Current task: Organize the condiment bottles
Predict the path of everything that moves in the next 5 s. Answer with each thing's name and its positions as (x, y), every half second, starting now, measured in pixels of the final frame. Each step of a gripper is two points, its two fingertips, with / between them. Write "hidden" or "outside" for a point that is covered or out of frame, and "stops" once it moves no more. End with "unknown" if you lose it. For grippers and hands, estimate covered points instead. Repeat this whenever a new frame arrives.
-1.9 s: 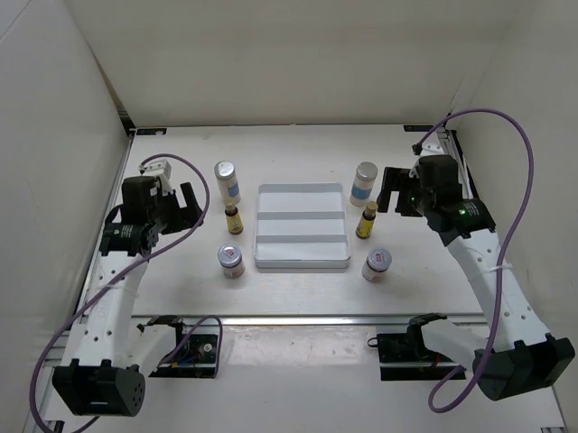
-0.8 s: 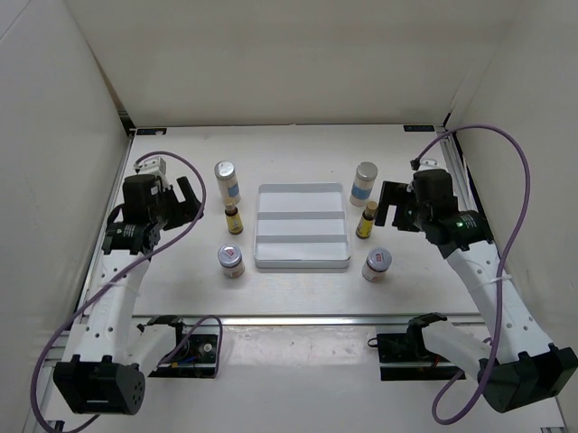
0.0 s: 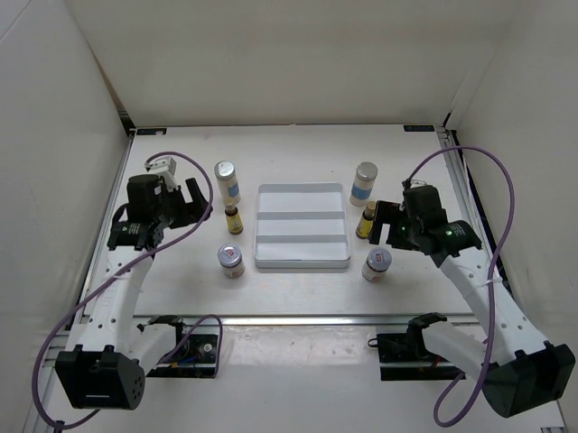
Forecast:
short spice jar with red-marked lid: (377, 264) (377, 264) (377, 264) (374, 265) (372, 260) (353, 250) (338, 245) (332, 244) stops
robot's left gripper: (182, 213)/(211, 207) (184, 216)/(211, 209) (182, 214)/(210, 207) (182, 214)/(210, 208) (181, 214)/(209, 207) (181, 214)/(209, 207) (181, 214)/(209, 207) (181, 214)/(209, 208) (193, 214)/(222, 211) (223, 245)/(251, 244) (208, 261)/(239, 256)
robot's right gripper: (370, 236)/(402, 241) (364, 246)/(396, 250) (361, 251)/(391, 254) (360, 257)/(386, 260) (365, 259)/(387, 261) (335, 237)/(358, 232) (323, 239)/(344, 234) (321, 242)/(341, 237) (319, 223)/(351, 214) (324, 220)/(357, 211) (325, 224)/(358, 214)

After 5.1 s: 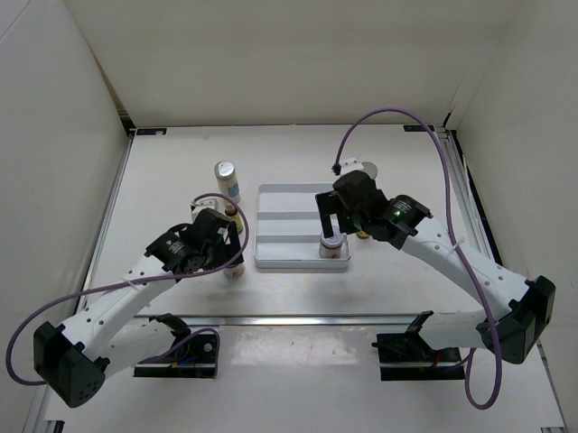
short spice jar with red-marked lid: (231, 261) (235, 260) (234, 265) (230, 274) (226, 279) (228, 282) (230, 276) (231, 265) (235, 251) (262, 240) (272, 237)
robot's left gripper: (207, 261)/(239, 256) (207, 250)/(235, 241) (213, 244)/(237, 237) (207, 259)/(234, 253) (216, 259)/(243, 257) (219, 273)/(243, 271) (220, 271)/(243, 269) (215, 252)/(238, 251) (223, 246)/(246, 247) (251, 225)/(273, 230) (261, 226)/(282, 231)
robot's right gripper: (325, 224)/(358, 215) (325, 226)/(358, 217) (326, 228)/(359, 219) (327, 230)/(359, 221) (327, 230)/(360, 221) (329, 229)/(361, 219) (330, 228)/(362, 219) (331, 230)/(364, 221) (333, 231)/(366, 222) (336, 231)/(369, 222) (342, 229)/(376, 221)

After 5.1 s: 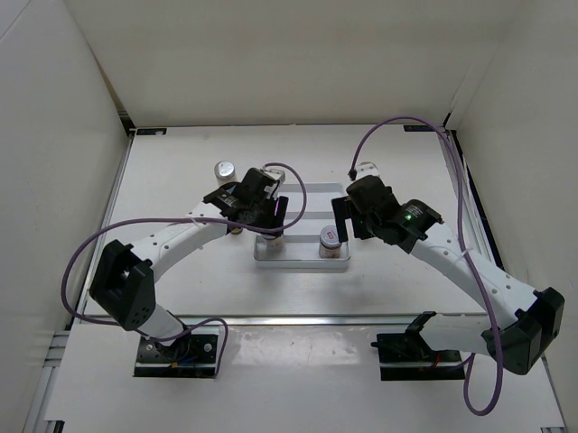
small yellow-label bottle: hidden hidden hidden (366, 221) (366, 221) (366, 221) (366, 221) (366, 221) (368, 220) (371, 217) (347, 207)
robot's left gripper: (261, 226)/(282, 231) (257, 232)/(278, 237) (256, 236)/(277, 242) (256, 214)/(284, 221) (173, 194)/(208, 193) (155, 214)/(190, 209) (156, 214)/(191, 210) stops
robot's right gripper: (342, 229)/(376, 222) (343, 231)/(376, 223) (343, 231)/(377, 223) (356, 215)/(390, 209) (362, 209)/(396, 207) (362, 206)/(395, 206) (360, 219)/(384, 219) (363, 221)/(379, 221) (366, 219)/(379, 219) (367, 219)/(380, 219) (344, 208)/(357, 207)

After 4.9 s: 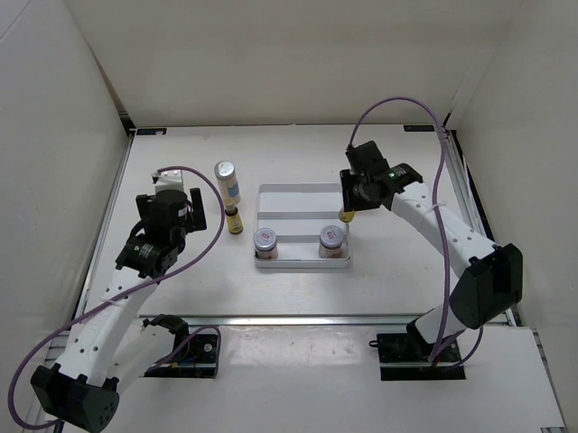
small yellow-label bottle: (349, 206) (341, 215) (335, 213) (332, 214) stops
small yellow-label bottle: (233, 217) (233, 217) (233, 217) (233, 217) (233, 217) (233, 217) (232, 216) (238, 197) (267, 196) (267, 208) (267, 214)
robot's left gripper: (160, 215)/(194, 211) (161, 215)/(195, 211) (162, 215)/(196, 211) (168, 216)/(201, 213) (200, 210)/(230, 211) (215, 204)/(243, 204) (228, 202)/(239, 202) (230, 182)/(240, 182) (268, 182)/(277, 184) (266, 199)/(277, 202) (252, 177)/(280, 184)
robot's right gripper: (347, 207)/(360, 205) (336, 220)/(348, 218) (330, 218)/(342, 216) (323, 220)/(351, 216) (329, 194)/(361, 188) (335, 208)/(367, 201) (344, 206)/(377, 200) (346, 208)/(378, 202) (347, 209)/(380, 203) (350, 211)/(382, 205) (358, 203)/(392, 200)

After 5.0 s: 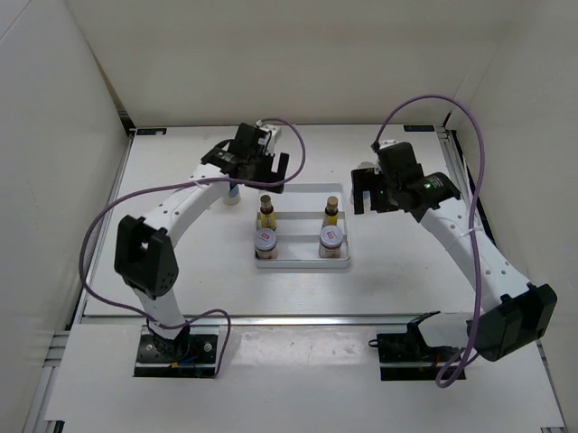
tall blue-label shaker with silver cap: (363, 184) (363, 184) (363, 184) (364, 183) (353, 172) (341, 162) (334, 185) (331, 188) stops
robot's left gripper: (254, 181)/(282, 188) (184, 198)/(217, 201) (180, 199)/(212, 200) (179, 199)/(211, 199) (179, 199)/(211, 199) (179, 199)/(211, 199) (179, 199)/(211, 200) (179, 199)/(211, 200) (179, 199)/(211, 200) (193, 177)/(224, 177) (208, 168)/(236, 168)
robot's right gripper: (356, 206)/(390, 202) (359, 171)/(391, 171) (351, 183)/(380, 183) (352, 182)/(380, 183) (357, 184)/(376, 184) (333, 167)/(353, 163) (325, 191)/(344, 187) (323, 193)/(342, 189) (321, 175)/(351, 169) (350, 176)/(385, 171) (347, 201)/(379, 194)

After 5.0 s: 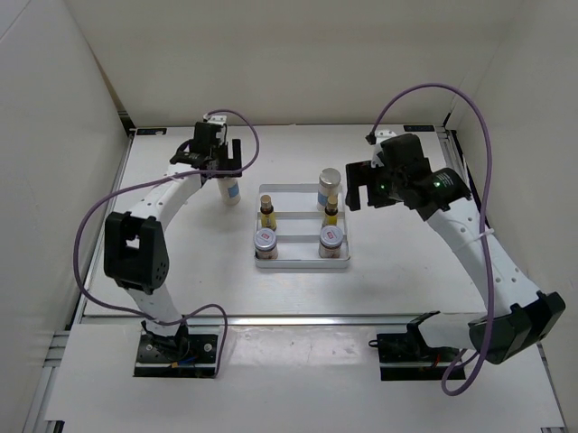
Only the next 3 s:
tall blue-label shaker with silver cap: (228, 182) (228, 182) (236, 164) (259, 162) (271, 186) (273, 191) (273, 191)
robot's left gripper: (207, 170)/(236, 170) (214, 181)/(240, 180) (221, 170)/(240, 170) (252, 153)/(271, 158) (263, 184)/(281, 190) (263, 175)/(288, 184) (198, 118)/(234, 124)
robot's right gripper: (347, 200)/(380, 194) (346, 208)/(378, 202) (344, 210)/(376, 203) (345, 210)/(376, 203) (349, 214)/(380, 207) (352, 214)/(384, 207) (367, 206)/(403, 202)

